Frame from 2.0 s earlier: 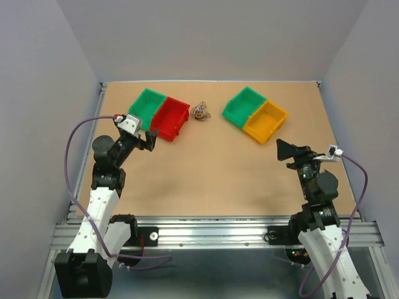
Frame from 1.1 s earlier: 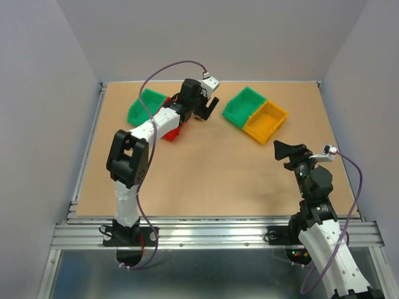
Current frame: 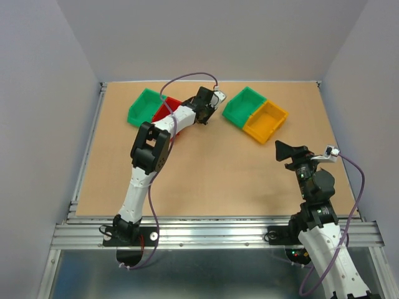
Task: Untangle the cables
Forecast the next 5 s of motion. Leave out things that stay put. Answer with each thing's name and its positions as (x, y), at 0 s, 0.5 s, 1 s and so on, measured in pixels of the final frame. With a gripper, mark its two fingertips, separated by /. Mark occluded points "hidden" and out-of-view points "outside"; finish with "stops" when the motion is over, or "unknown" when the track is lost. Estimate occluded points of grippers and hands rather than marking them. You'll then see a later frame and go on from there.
white cable: hidden hidden (211, 163) (210, 164) (210, 161) (212, 154) (213, 147) (213, 145) (212, 149) (212, 147) (209, 149)
black cable: hidden hidden (211, 165) (210, 166) (211, 163) (213, 156) (215, 148) (216, 146) (215, 150) (215, 148) (211, 150)
brown cable: hidden hidden (211, 164) (210, 166) (210, 163) (213, 155) (215, 147) (215, 145) (214, 149) (214, 146) (210, 149)
red cable: hidden hidden (211, 166) (210, 167) (210, 163) (212, 156) (214, 148) (215, 146) (213, 150) (213, 148) (209, 150)
yellow cable: hidden hidden (211, 166) (210, 168) (210, 165) (212, 158) (214, 150) (215, 148) (213, 152) (213, 150) (209, 152)
robot's left gripper: (204, 119)/(204, 119) (202, 130)/(202, 130) (209, 159)/(209, 159) (201, 153)/(207, 162) (199, 151)/(205, 160) (198, 153)/(204, 161) (190, 137)/(200, 151) (192, 134)/(202, 150) (201, 141)/(209, 157) (209, 149)/(209, 149) (206, 146)/(206, 146)
robot's right gripper: (277, 140)/(290, 146) (257, 147)/(269, 149) (240, 156)/(250, 154) (227, 164)/(238, 163) (212, 160)/(222, 158) (216, 151)/(216, 151) (220, 139)/(220, 139) (217, 139)/(217, 139) (214, 142)/(214, 142) (209, 143)/(209, 143) (243, 120)/(243, 120)

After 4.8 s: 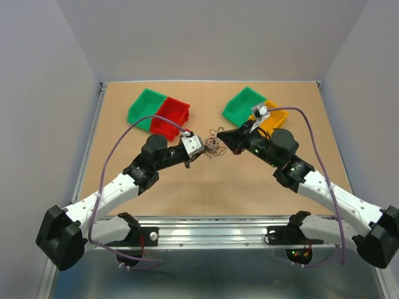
white cable: (213, 144) (204, 154) (198, 162) (201, 161) (201, 161) (208, 151) (213, 144) (219, 145) (238, 135) (236, 150) (219, 166)
black cable: (216, 143) (205, 157) (196, 167) (199, 167) (199, 166) (206, 162) (212, 159) (219, 160) (239, 150) (242, 158) (222, 164)
brown cable: (215, 142) (204, 157) (196, 168) (199, 167) (199, 166) (205, 161) (211, 157) (214, 155) (220, 136) (221, 148) (216, 165)
red cable: (214, 144) (203, 157) (195, 167) (198, 166) (198, 165) (204, 160) (210, 155) (214, 152) (227, 135) (230, 150) (219, 168)
yellow cable: (214, 146) (204, 159) (196, 169) (199, 168) (198, 166) (204, 161) (210, 157) (211, 153) (207, 132) (186, 140) (182, 168)
robot's left gripper: (208, 148)/(208, 148) (203, 144)/(203, 144) (201, 149)/(201, 149) (203, 150)/(203, 150) (204, 153)/(204, 153) (181, 134)/(195, 156) (197, 143)/(205, 165) (203, 149)/(203, 149) (178, 125)/(178, 125) (156, 116)/(156, 116) (184, 127)/(196, 144)
robot's right gripper: (218, 133)/(218, 133) (261, 116)/(265, 115) (225, 160)/(234, 154) (209, 176)/(216, 164) (201, 164)/(201, 164) (213, 156)/(213, 156) (214, 154)/(214, 154) (213, 155)/(213, 155) (261, 140)/(261, 140) (272, 144)/(272, 144) (221, 149)/(221, 149)

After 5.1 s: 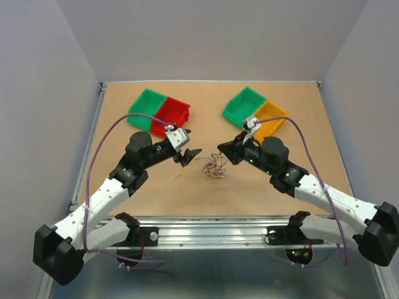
white cable: (213, 166) (210, 162) (208, 159) (204, 156) (204, 160) (200, 147) (166, 116) (164, 117) (190, 134) (183, 124) (177, 115)
black cable: (216, 164) (215, 162) (213, 159) (213, 159) (211, 166) (215, 160) (230, 157) (239, 161) (241, 163) (239, 162) (238, 161)
brown cable: (214, 166) (211, 164) (208, 162) (203, 162) (199, 168) (201, 163) (215, 160) (224, 162) stops
red cable: (214, 169) (211, 167) (208, 164) (204, 164) (203, 170) (204, 162) (218, 158) (228, 160) stops
yellow cable: (183, 174) (183, 177) (183, 179) (180, 183) (178, 184) (180, 177) (192, 169) (201, 169) (203, 172) (204, 173) (206, 175)
robot's left gripper: (191, 131)/(201, 149) (198, 135)/(207, 152) (207, 143)/(207, 143) (203, 141)/(203, 141) (203, 145)/(203, 145) (197, 138)/(197, 138) (150, 82)/(150, 82) (147, 83)/(147, 83) (187, 122)/(187, 122) (167, 100)/(167, 100) (169, 95)/(169, 95)
robot's right gripper: (217, 146)/(217, 146) (211, 134)/(211, 134) (210, 135)/(210, 135) (222, 153)/(237, 146) (211, 176)/(222, 163) (207, 171)/(207, 171) (229, 158)/(229, 158) (247, 158)/(247, 158) (238, 147)/(238, 147) (234, 150)/(234, 150) (233, 150)/(233, 150)

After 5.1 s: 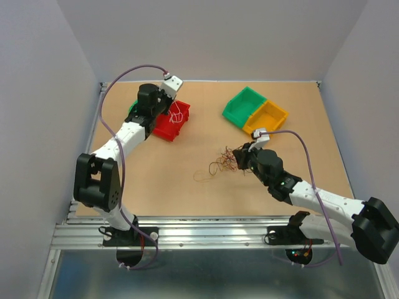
white cable: (176, 113) (173, 116) (171, 118) hidden (169, 117) (169, 117) (169, 117) (169, 117) (169, 117) (169, 117) hidden
black cable: (238, 161) (238, 161) (238, 161) (237, 162) (224, 153) (223, 151) (225, 151) (227, 166) (228, 177) stops
brown cable: (223, 163) (223, 163) (223, 163) (223, 163) (210, 156) (208, 154) (208, 153) (210, 154) (210, 154) (205, 150) (202, 131)
red cable: (228, 160) (228, 160) (228, 160) (227, 161) (211, 156) (208, 154) (208, 153) (206, 153) (205, 155) (203, 154) (203, 140)
yellow cable: (206, 175) (206, 175) (206, 175) (206, 175) (186, 163) (182, 160) (182, 160) (183, 165) (186, 171) (194, 176) (199, 154)
robot's left gripper: (168, 98)/(168, 98) (167, 100)/(167, 100) (163, 106)/(168, 109) (183, 108)/(193, 117) (203, 121)/(212, 132) (208, 128)/(215, 140) (214, 137)/(214, 137) (213, 134)/(213, 134) (214, 137)/(214, 137) (214, 138)/(214, 138) (175, 98)/(175, 98)
robot's right gripper: (233, 150)/(233, 150) (233, 150)/(233, 150) (233, 150)/(233, 150) (225, 151)/(225, 151) (216, 133)/(216, 133) (211, 132)/(211, 132) (215, 137)/(216, 136) (218, 172)/(229, 162) (207, 167)/(217, 156) (209, 148)/(209, 148) (230, 148)/(230, 148)

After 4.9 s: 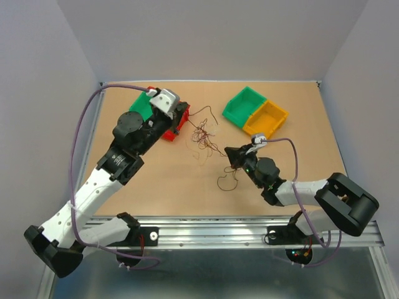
black cable: (229, 177) (229, 177) (229, 177) (229, 177) (231, 174) (241, 154) (254, 127) (257, 127) (260, 127) stops
brown cable: (204, 130) (193, 134) (187, 140) (194, 151) (197, 157) (197, 156) (198, 156) (197, 154) (197, 151) (199, 147) (201, 145)
red cable: (202, 138) (207, 146) (203, 156) (191, 163) (186, 166) (186, 166) (187, 166) (187, 165) (187, 165) (192, 165) (196, 166)
yellow cable: (197, 151) (206, 165) (207, 175) (198, 181) (193, 183) (193, 183) (193, 183) (193, 183) (193, 183) (192, 181) (193, 180)
robot's left gripper: (187, 103)/(187, 103) (141, 92)/(141, 92) (150, 97)/(150, 97) (187, 124)/(187, 124) (190, 130)/(190, 130) (190, 129)/(190, 129) (192, 132)/(192, 132) (193, 132)/(193, 132) (192, 132)/(192, 132) (190, 99)/(190, 99) (197, 109)/(197, 109)
robot's right gripper: (226, 147)/(226, 147) (248, 151)/(248, 151) (233, 152)/(236, 151) (223, 162)/(239, 160) (233, 167)/(235, 167) (245, 134)/(245, 134) (265, 107)/(265, 107) (267, 112)/(274, 114) (248, 110)/(262, 111) (202, 155)/(210, 144) (190, 159)/(193, 147)

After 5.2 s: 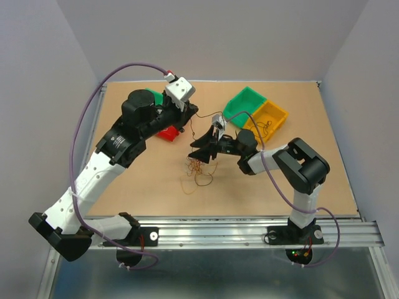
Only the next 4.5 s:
brown cable: (202, 146) (200, 151) (199, 156) (198, 154) (200, 143) (201, 139) (201, 140) (199, 139) (198, 139) (200, 136)
red cable: (196, 166) (199, 167) (201, 167) (204, 161) (205, 150) (204, 148) (202, 149) (202, 149) (201, 148) (207, 147)
yellow cable: (193, 179) (195, 179) (197, 179) (199, 172) (204, 162) (205, 161) (201, 160) (201, 160) (201, 160) (208, 158)
robot's left gripper: (198, 108)/(198, 108) (199, 102)/(199, 102) (195, 108)/(201, 111) (176, 107)/(193, 118) (185, 122)/(196, 134) (199, 131)/(205, 140) (203, 133)/(203, 133) (203, 130)/(203, 130) (205, 134)/(205, 134) (192, 124)/(192, 124)
robot's right gripper: (188, 154)/(190, 145) (193, 154)/(193, 154) (196, 153)/(196, 153) (200, 140)/(200, 140) (200, 129)/(200, 129) (198, 125)/(198, 125) (196, 126)/(199, 124) (205, 145)/(212, 137) (200, 148)/(204, 143) (210, 143)/(210, 143)

